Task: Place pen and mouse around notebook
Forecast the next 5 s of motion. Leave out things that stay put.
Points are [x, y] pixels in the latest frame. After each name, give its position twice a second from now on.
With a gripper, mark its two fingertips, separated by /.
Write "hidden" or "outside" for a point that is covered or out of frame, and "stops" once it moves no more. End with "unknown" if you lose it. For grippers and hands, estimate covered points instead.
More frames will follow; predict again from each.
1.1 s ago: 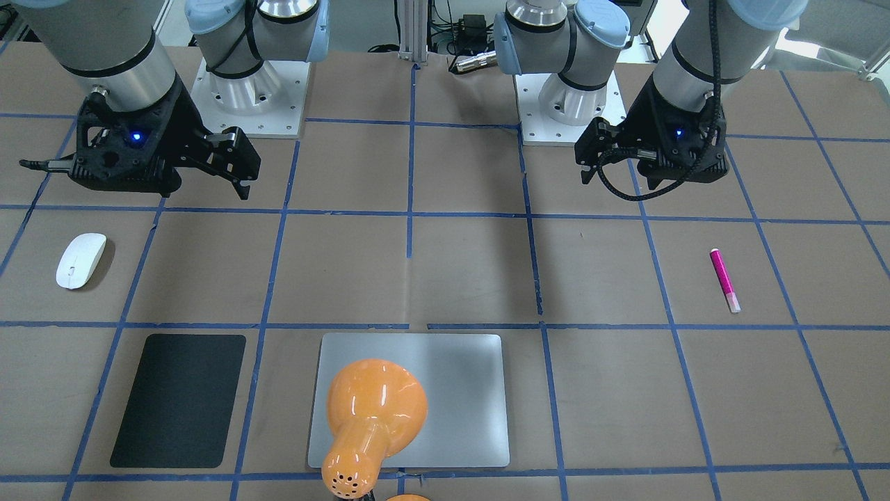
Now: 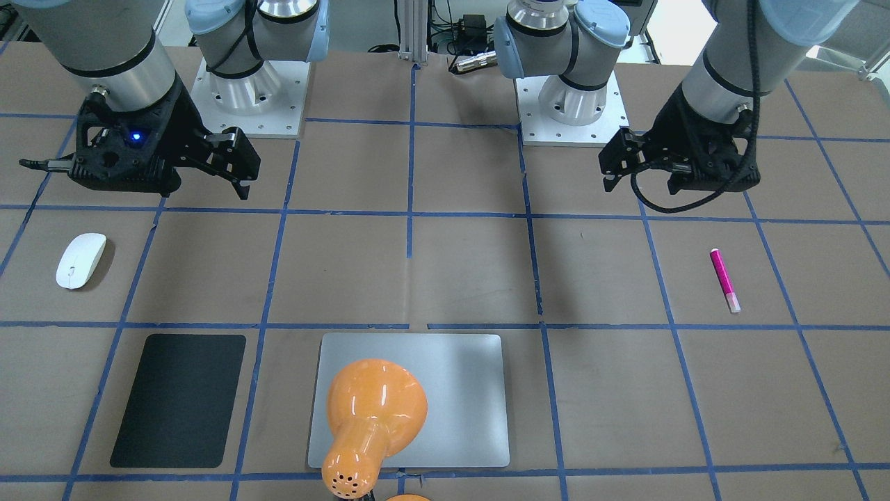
white computer mouse: [81, 260] [81, 260] [81, 260] [81, 260] [81, 260] [81, 260] [81, 260] [73, 262] [52, 267] [31, 273] [84, 332]
pink pen: [725, 280] [725, 280] [725, 280] [725, 280] [725, 280] [725, 280] [724, 280] [714, 285] [688, 296] [662, 306] [555, 305]
robot's left gripper: [666, 190]/[607, 188] [707, 219]/[655, 225] [745, 251]/[697, 255] [763, 265]/[720, 271] [753, 281]/[712, 285] [740, 288]/[710, 291] [738, 291]/[713, 293] [732, 292]/[725, 293] [745, 304]/[738, 306] [676, 316]/[669, 320] [569, 318]/[563, 324]
robot's right gripper: [245, 195]/[174, 192] [235, 198]/[165, 196] [133, 216]/[61, 221] [87, 249]/[24, 253] [91, 255]/[38, 258] [94, 258]/[42, 259] [103, 257]/[53, 258] [110, 259]/[61, 261] [102, 262]/[65, 263] [58, 275]/[22, 276] [88, 332]/[48, 333]

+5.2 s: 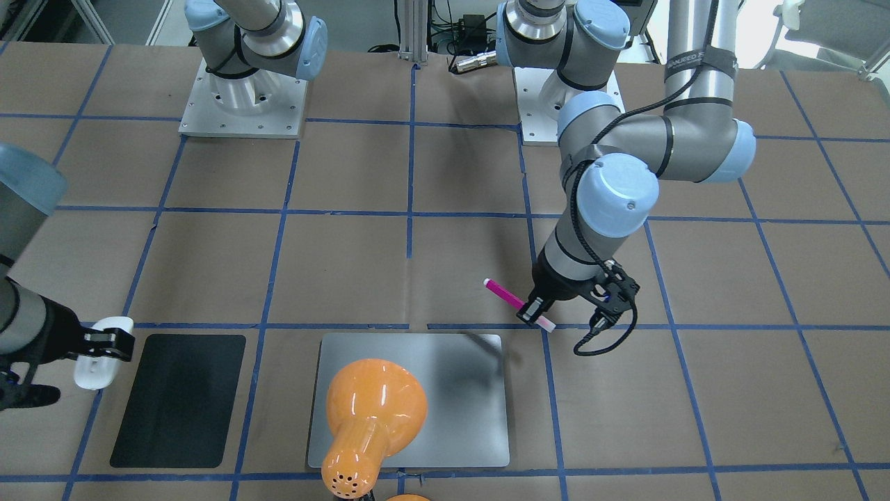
white computer mouse: [103, 352] [171, 365] [191, 376] stops
pink pen: [519, 305] [461, 293] [427, 292] [415, 290] [412, 286] stops
robot's left gripper: [535, 312]/[530, 319] [471, 296]/[467, 303] [441, 297]/[438, 305] [428, 291]/[425, 299] [426, 286]/[423, 294] [426, 280]/[422, 292] [441, 268]/[423, 307] [511, 294]/[474, 324] [587, 305]/[536, 317] [662, 261]/[603, 270] [670, 211]/[607, 216]
robot's right gripper: [128, 352]/[89, 353] [208, 368]/[174, 367] [213, 378]/[178, 377] [213, 381]/[178, 380] [218, 381]/[167, 381] [196, 385]/[135, 384] [233, 306]/[162, 306] [275, 218]/[204, 222] [264, 188]/[193, 194] [238, 179]/[170, 179] [238, 181]/[170, 179]

